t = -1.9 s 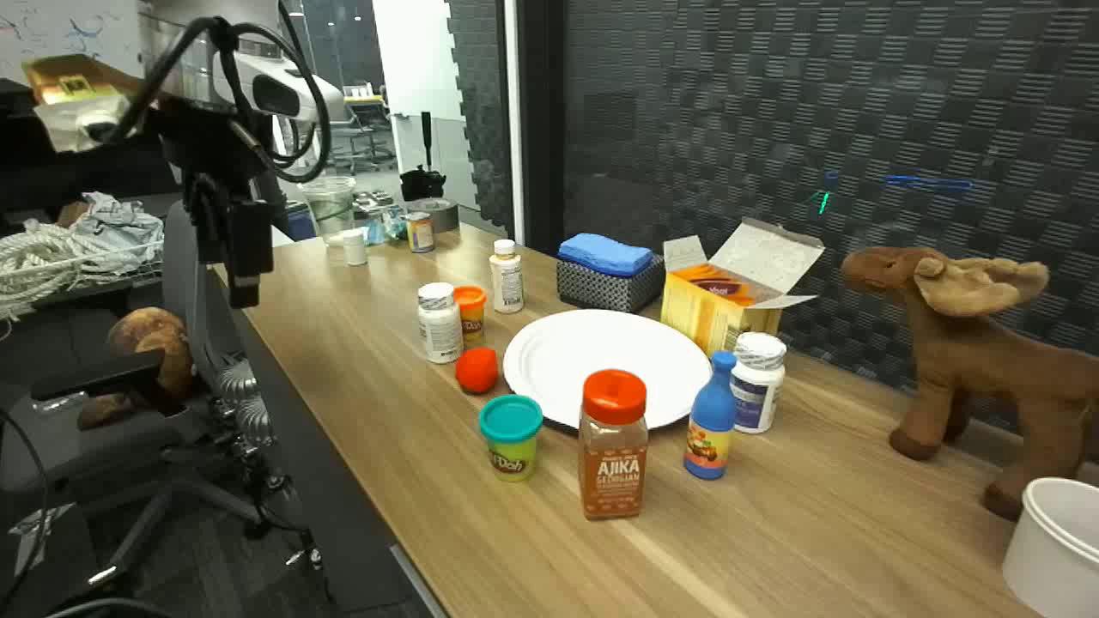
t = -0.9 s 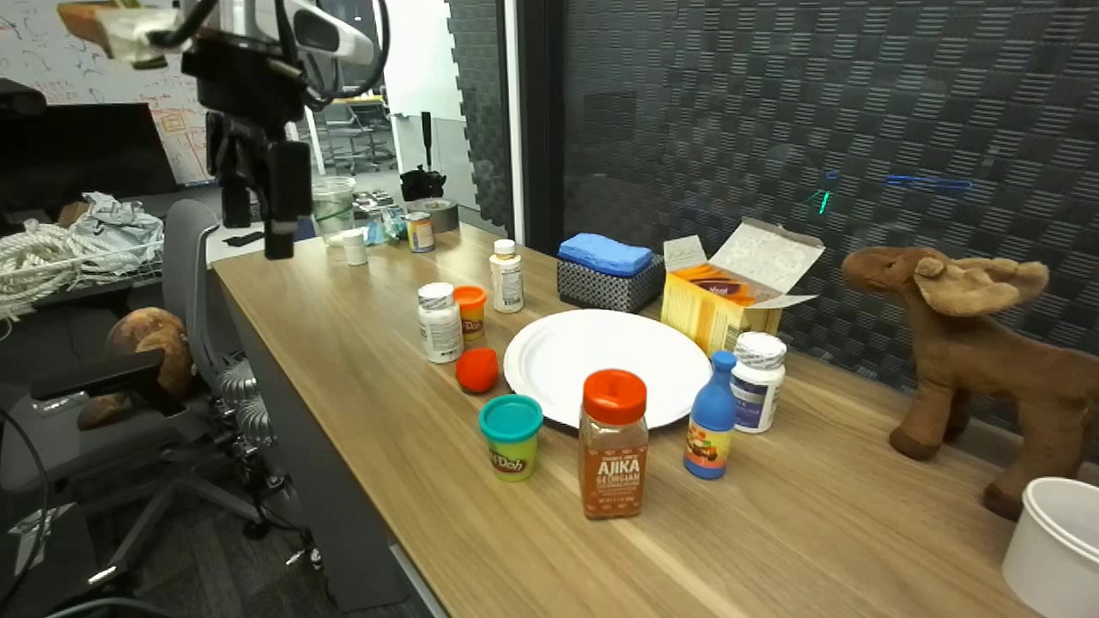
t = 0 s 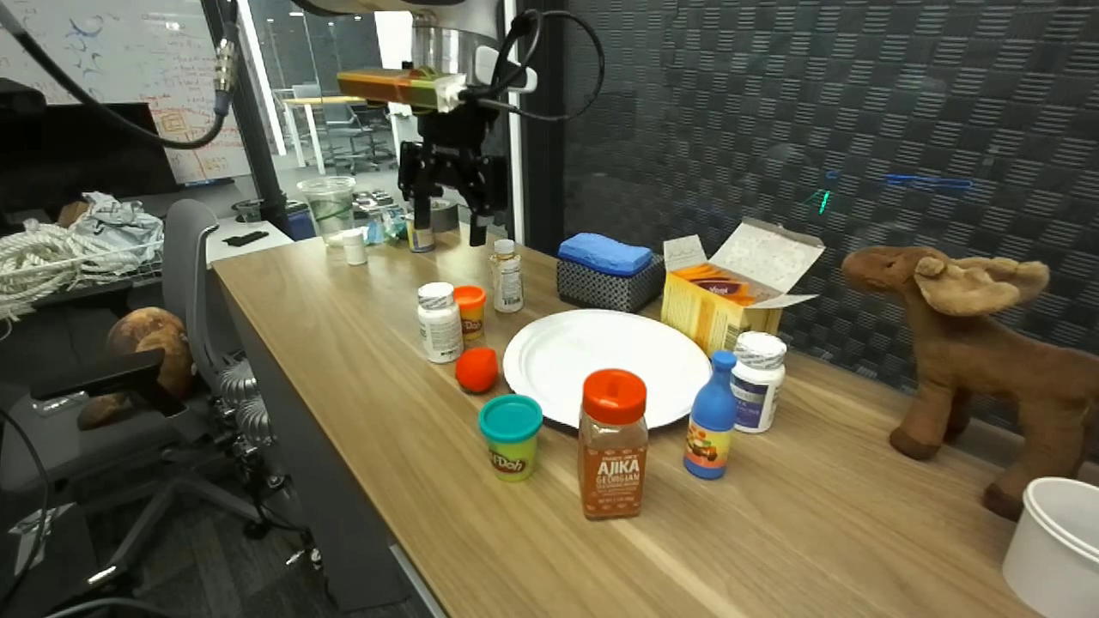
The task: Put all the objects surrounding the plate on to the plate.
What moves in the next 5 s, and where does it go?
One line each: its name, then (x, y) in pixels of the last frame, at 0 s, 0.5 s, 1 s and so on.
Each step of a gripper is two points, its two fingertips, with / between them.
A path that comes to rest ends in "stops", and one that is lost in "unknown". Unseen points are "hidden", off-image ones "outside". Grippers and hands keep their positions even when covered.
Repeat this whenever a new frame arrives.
slim white bottle: (507, 276) (507, 276) (507, 276) (503, 275) (531, 227) (577, 244) (596, 280) (612, 306) stops
gripper: (476, 245)/(424, 230) (515, 246)/(463, 235) (517, 253)/(483, 245) (510, 253)/(494, 249) (536, 201)/(520, 198) (583, 214)/(566, 210) (605, 261)/(588, 254) (623, 287)/(607, 277) (589, 281)/(550, 257) (450, 234)/(402, 213) (478, 255)/(423, 248)

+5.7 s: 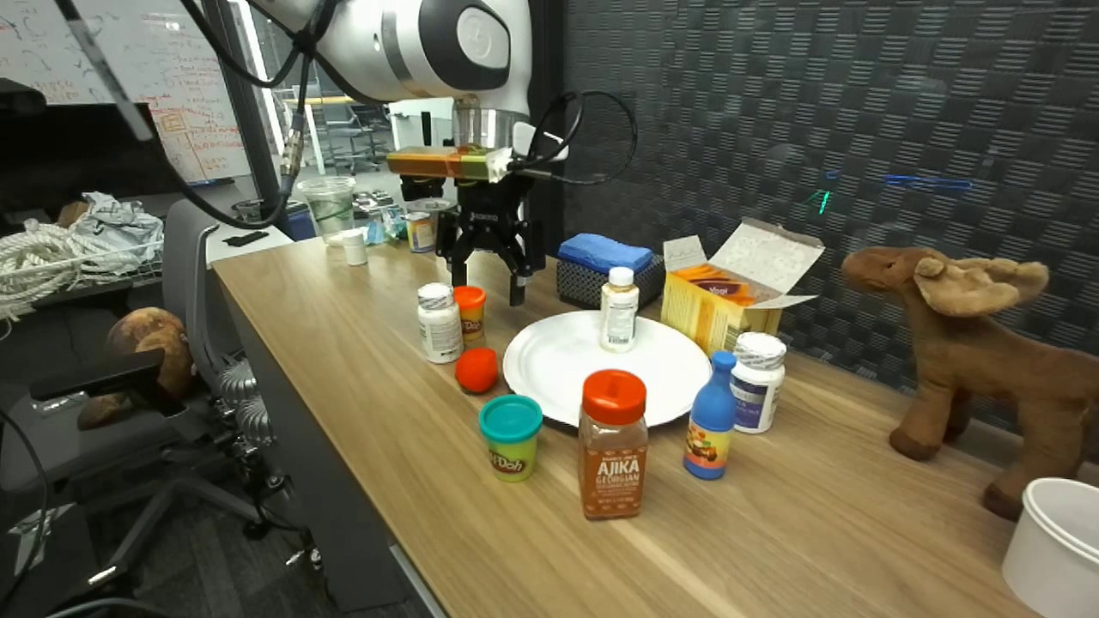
orange-lidded Play-Doh tub: (469, 312) (469, 312) (472, 303) (490, 288) (516, 287) (543, 309) (557, 323) (561, 324) stops
gripper: (515, 304)/(462, 293) (507, 315)/(454, 304) (494, 312)/(465, 306) (505, 278)/(476, 274) (541, 294)/(514, 287) (564, 319)/(538, 310) (582, 330)/(557, 320) (564, 286)/(521, 273) (456, 250)/(431, 238) (445, 276)/(426, 256) (464, 291)/(440, 261)

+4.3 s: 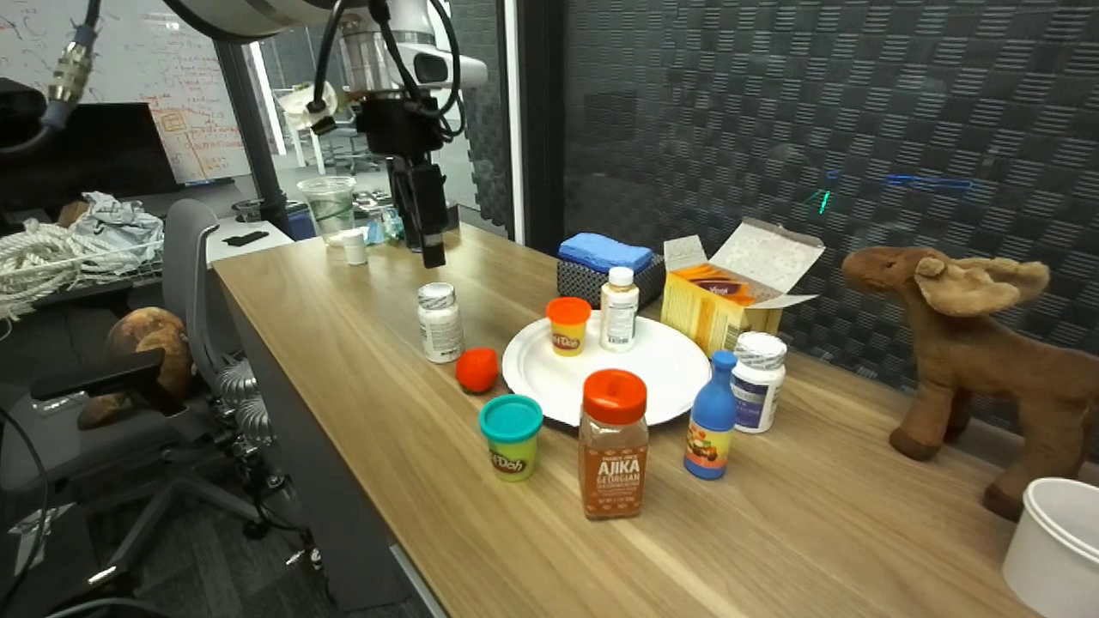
wide white pill bottle: (440, 323) (440, 323) (440, 323) (440, 323) (446, 323) (470, 253) (536, 223) (587, 259) (610, 309) (644, 309) (656, 320)
gripper: (436, 265)/(417, 248) (468, 287)/(445, 261) (447, 300)/(425, 266) (440, 322)/(422, 297) (449, 319)/(434, 305) (462, 240)/(447, 232) (537, 212)/(520, 202) (594, 258)/(575, 237) (617, 313)/(598, 289) (657, 310)/(635, 289) (670, 324)/(648, 302)

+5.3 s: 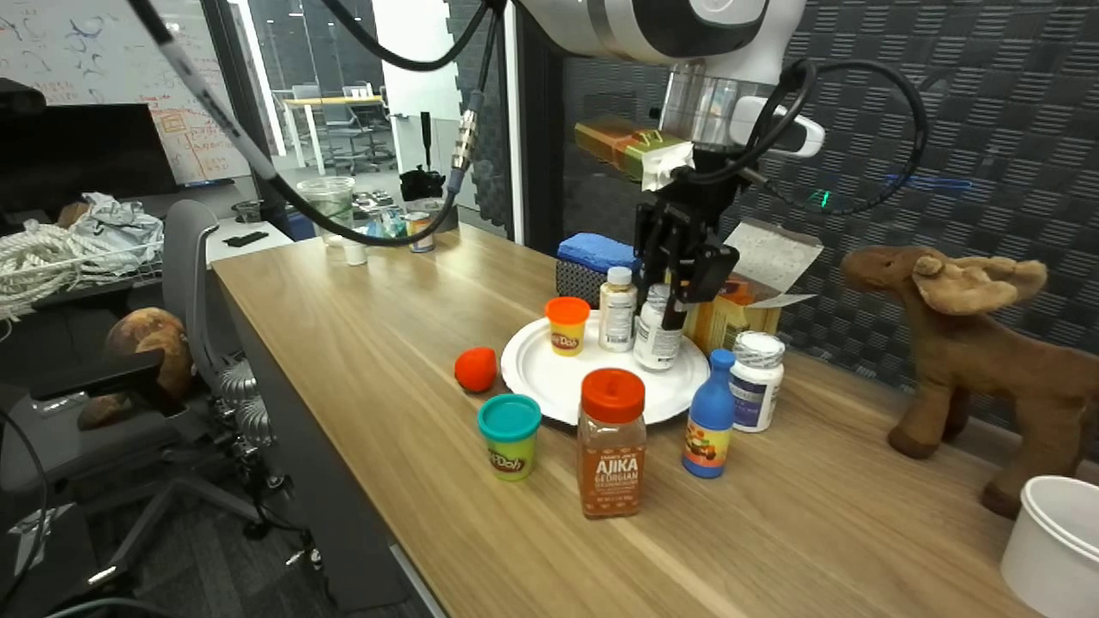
white pill bottle with purple label: (754, 383) (754, 383) (754, 383) (754, 383) (754, 383) (754, 383) (751, 371) (743, 344) (684, 281) (648, 296) (650, 336)
gripper: (671, 330)/(649, 308) (695, 311)/(651, 274) (741, 279)/(687, 246) (794, 309)/(728, 271) (800, 362)/(731, 315) (795, 382)/(726, 331) (763, 379)/(718, 343) (765, 348)/(730, 324) (681, 268)/(654, 252) (660, 279)/(637, 261) (660, 338)/(638, 315)

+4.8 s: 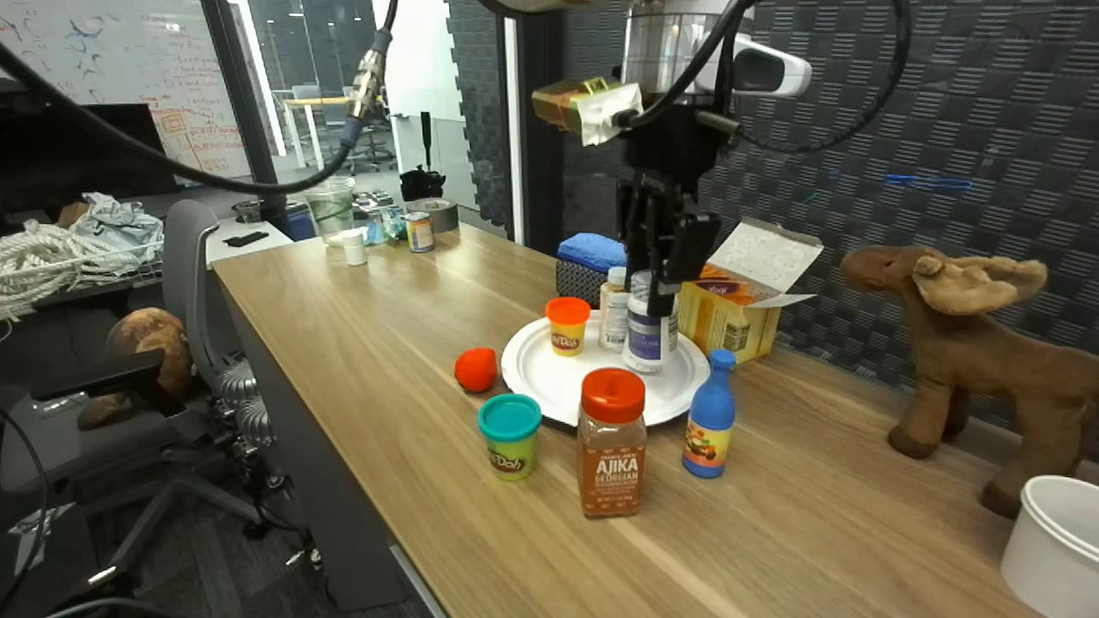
white pill bottle with purple label: (649, 323) (651, 357) stops
gripper: (659, 317)/(637, 295) (661, 360)/(640, 334) (652, 362)/(633, 334) (650, 352)/(612, 312) (569, 222)/(528, 203) (486, 249)/(463, 219) (447, 307)/(443, 261) (445, 306)/(442, 259) (451, 315)/(449, 267) (492, 368)/(497, 305) (504, 440)/(508, 369)

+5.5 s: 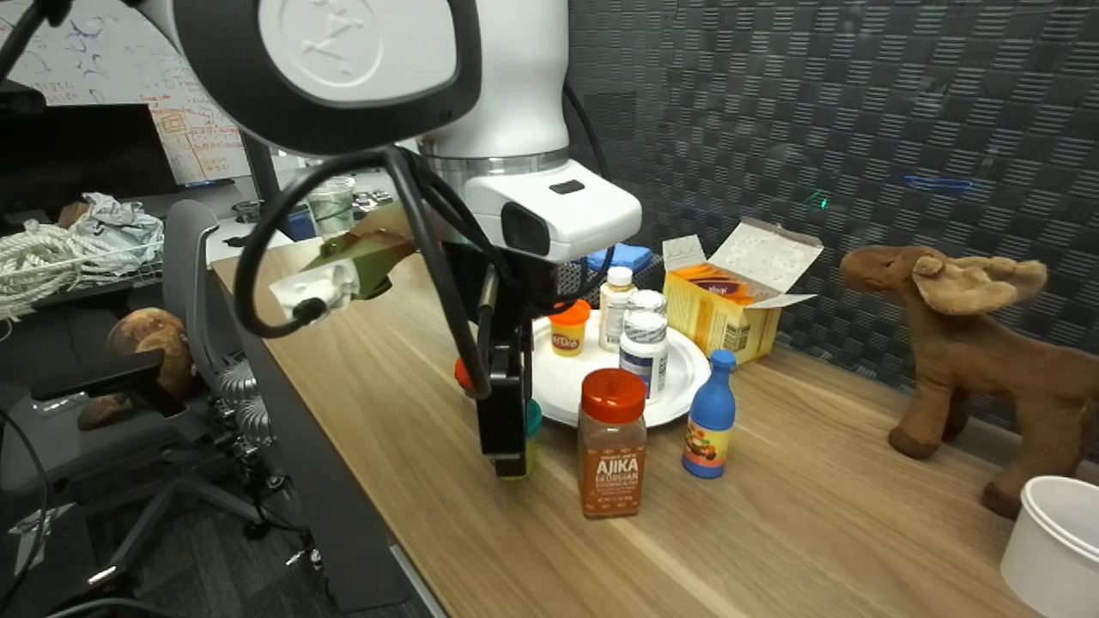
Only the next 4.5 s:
teal-lidded Play-Doh tub: (510, 438) (510, 433) (510, 366) (515, 319) (564, 341) (604, 363) (615, 381) stops
gripper: (512, 472)/(516, 404) (517, 454)/(521, 411) (516, 378)/(519, 340) (521, 328)/(519, 297) (577, 349)/(566, 322) (621, 373)/(606, 345) (634, 396)/(616, 360) (653, 330)/(624, 281) (688, 348)/(665, 277) (672, 412)/(652, 337)

